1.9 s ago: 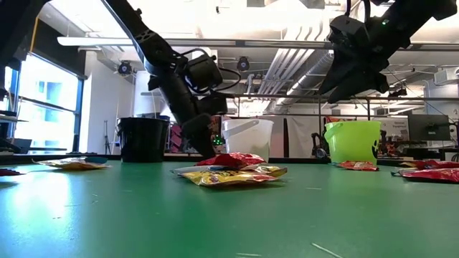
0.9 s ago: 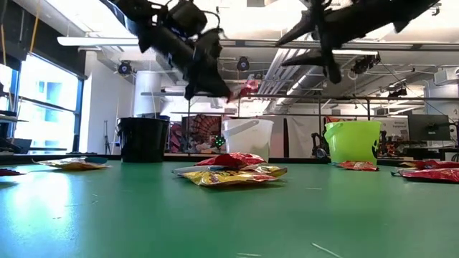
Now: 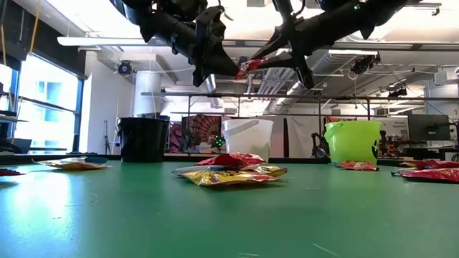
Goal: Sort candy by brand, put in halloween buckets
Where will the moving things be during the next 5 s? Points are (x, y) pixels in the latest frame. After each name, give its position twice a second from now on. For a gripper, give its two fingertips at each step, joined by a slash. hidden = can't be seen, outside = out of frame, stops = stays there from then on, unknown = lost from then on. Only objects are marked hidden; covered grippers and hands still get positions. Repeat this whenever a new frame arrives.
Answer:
red candy packet: (250, 68) (280, 75) (310, 82) (344, 101) hidden hidden hidden hidden hidden hidden hidden
robot's left gripper: (239, 74)/(239, 74) (238, 78)/(240, 72) (238, 79)/(243, 70) (235, 82)/(241, 74) (233, 84)/(239, 77) (231, 87)/(237, 80) (230, 88)/(236, 81) (226, 93)/(231, 87) (223, 97)/(228, 90) stops
robot's right gripper: (252, 61)/(254, 65) (253, 61)/(253, 61) (301, 73)/(301, 73) (353, 99)/(353, 99) (355, 123)/(355, 123) (349, 116)/(360, 115) (344, 71)/(353, 78) (402, 94)/(400, 104) (436, 134)/(419, 131) (444, 166)/(424, 157) (435, 169)/(433, 168)

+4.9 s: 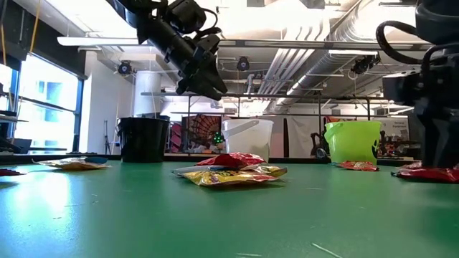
red candy packet: (430, 168) (426, 166) (426, 166) (427, 163) (411, 144) (380, 118) (329, 137) (313, 162) (313, 162) (312, 159) (310, 155)
robot's right gripper: (437, 173)/(430, 169) (423, 133)/(423, 133) (434, 147)/(428, 143) (434, 179)/(431, 168) (419, 148)/(419, 148) (371, 101)/(371, 101) (331, 84)/(331, 84) (319, 90)/(321, 90) (302, 138)/(309, 134) (303, 160)/(311, 155) (304, 166)/(310, 163)

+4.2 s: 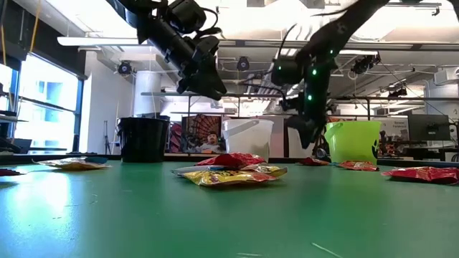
red candy packet: (313, 162) (311, 158) (310, 153) (308, 149) (327, 107) hidden hidden hidden hidden hidden hidden
robot's right gripper: (305, 149)/(312, 144) (304, 165)/(311, 161) (306, 165)/(308, 164) (302, 145)/(302, 145) (324, 96)/(324, 96) (347, 128)/(347, 128) (331, 130)/(338, 130) (333, 124)/(334, 124) (337, 135)/(337, 135) (334, 94)/(334, 94) (332, 62)/(332, 62)

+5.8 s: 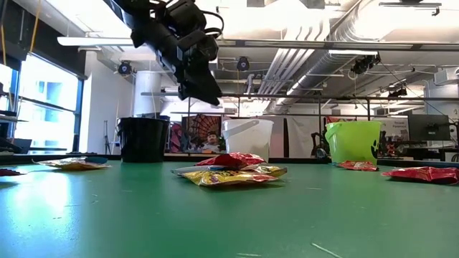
red candy packet: hidden hidden hidden hidden hidden hidden hidden hidden hidden (419, 80) (345, 96)
robot's right gripper: outside outside outside outside outside outside outside outside outside (402, 81)/(403, 83) (338, 96)/(340, 97)

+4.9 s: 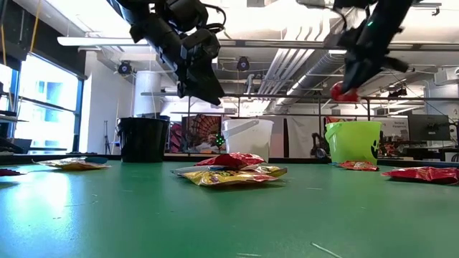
red candy packet: (344, 92) (350, 113) (356, 123) (358, 123) hidden hidden hidden hidden hidden hidden hidden
robot's left gripper: (219, 103)/(223, 97) (222, 101)/(226, 95) (219, 104)/(223, 99) (219, 104)/(223, 98) (218, 105)/(222, 100) (213, 109)/(216, 104) (211, 110)/(215, 106) (203, 115)/(205, 110) (194, 113)/(192, 108) (195, 96)/(194, 83) (204, 120)/(208, 105)
robot's right gripper: (343, 94)/(345, 94) (351, 112)/(353, 112) (350, 123)/(355, 124) (345, 120)/(361, 122) (342, 107)/(357, 108) (335, 113)/(341, 113) (313, 94)/(313, 94) (301, 88)/(301, 88) (297, 83)/(297, 83) stops

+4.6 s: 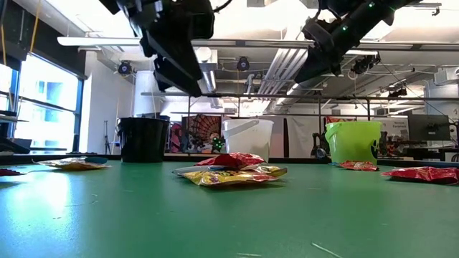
red candy packet: (7, 173) (7, 173) (7, 173) (7, 173) (7, 173) (7, 173) (7, 173) (7, 173) (7, 174) (15, 168) (49, 128)
robot's left gripper: (199, 96)/(200, 81) (208, 124)/(213, 109) (212, 128)/(217, 115) (213, 127)/(217, 116) (210, 117)/(211, 109) (102, 127)/(87, 111) (25, 138)/(14, 125) (21, 155)/(13, 152) outside (2, 178)/(1, 178) (86, 133)/(86, 133)

